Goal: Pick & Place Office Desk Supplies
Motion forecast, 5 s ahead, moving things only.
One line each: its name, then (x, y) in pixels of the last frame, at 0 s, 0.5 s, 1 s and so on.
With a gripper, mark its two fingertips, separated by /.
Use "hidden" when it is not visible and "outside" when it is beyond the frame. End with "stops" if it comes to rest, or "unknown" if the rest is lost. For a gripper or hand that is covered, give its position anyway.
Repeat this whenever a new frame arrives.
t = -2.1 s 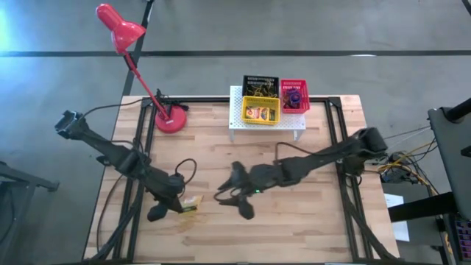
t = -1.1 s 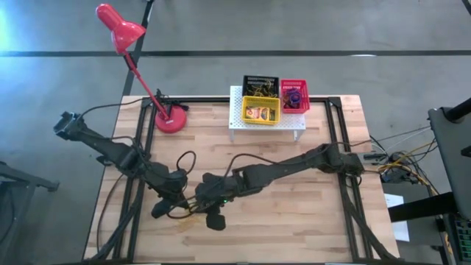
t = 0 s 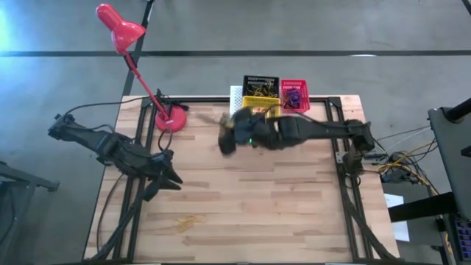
yellow crayon box: (227, 121) (263, 99) (262, 101) (261, 103) hidden (259, 111) stops
robot's left gripper: (183, 184)/(181, 190) (183, 182)/(181, 188) (183, 182)/(181, 188) (183, 182)/(181, 188) (183, 182)/(181, 188) (183, 182)/(181, 188) (184, 182)/(181, 188) (185, 179)/(183, 185) (185, 178)/(184, 184) (172, 196)/(169, 202) (177, 222)/(174, 228)
robot's right gripper: (226, 133)/(227, 132) (258, 102)/(259, 102) (264, 103)/(265, 104) (260, 102)/(262, 104) (256, 105)/(262, 107) (260, 104)/(270, 104) (247, 106)/(252, 105) (259, 107)/(259, 107) (260, 108)/(260, 108) (249, 148)/(249, 148) (283, 175)/(283, 175)

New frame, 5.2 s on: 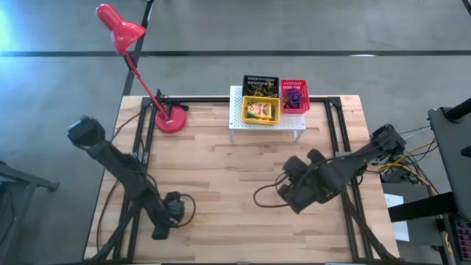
robot's left gripper: (180, 223)/(178, 229) (182, 223)/(182, 224) (195, 211)/(195, 211) (238, 172)/(238, 172) (271, 170)/(271, 170) (268, 171)/(268, 171) (263, 166)/(263, 166) (262, 170)/(262, 170) (261, 175)/(261, 175) (261, 175)/(261, 175) (247, 169)/(248, 179)
robot's right gripper: (290, 171)/(290, 171) (298, 158)/(298, 158) (289, 168)/(289, 168) (284, 171)/(285, 167) (281, 176)/(282, 164) (277, 179)/(278, 166) (268, 173)/(269, 161) (266, 175)/(266, 164) (262, 180)/(261, 170) (264, 179)/(264, 174) (280, 183)/(280, 183)

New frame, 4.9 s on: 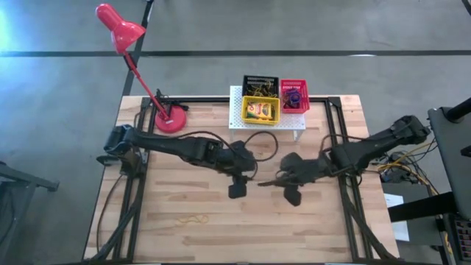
robot's left gripper: (254, 170)/(254, 180) (229, 173)/(231, 182) (215, 176)/(218, 183) (203, 171)/(206, 176) (199, 172)/(202, 177) (189, 195)/(188, 203) (185, 219)/(182, 228) (193, 214)/(193, 222) (194, 217)/(194, 218) (210, 204)/(210, 204) (250, 122)/(250, 122)
robot's right gripper: (273, 184)/(273, 184) (289, 143)/(289, 143) (272, 92)/(272, 92) (255, 84)/(256, 83) (262, 79)/(267, 74) (285, 140)/(288, 135) (296, 170)/(298, 167) (296, 168)/(298, 165) (296, 167)/(298, 164) (295, 163)/(296, 161) (299, 157)/(300, 155)

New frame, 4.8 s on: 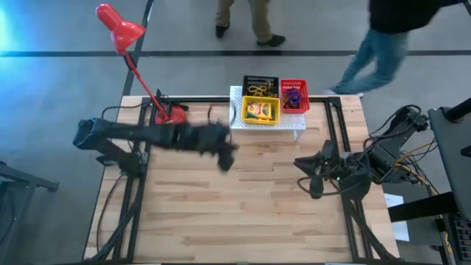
robot's left gripper: (236, 155)/(236, 155) (261, 98)/(261, 98) (264, 83)/(264, 83) (261, 78)/(262, 79) (254, 78)/(256, 84) (242, 107)/(242, 110) (225, 117)/(225, 119) (221, 121)/(222, 122) (222, 122)/(222, 124) (176, 127)/(176, 129) (173, 141)/(173, 143)
robot's right gripper: (294, 164)/(295, 162) (305, 145)/(306, 143) (308, 134)/(309, 133) (307, 132)/(309, 131) (309, 141)/(310, 139) (316, 159)/(316, 159) (310, 171)/(310, 171) (302, 175)/(302, 175) (297, 160)/(297, 160) stops

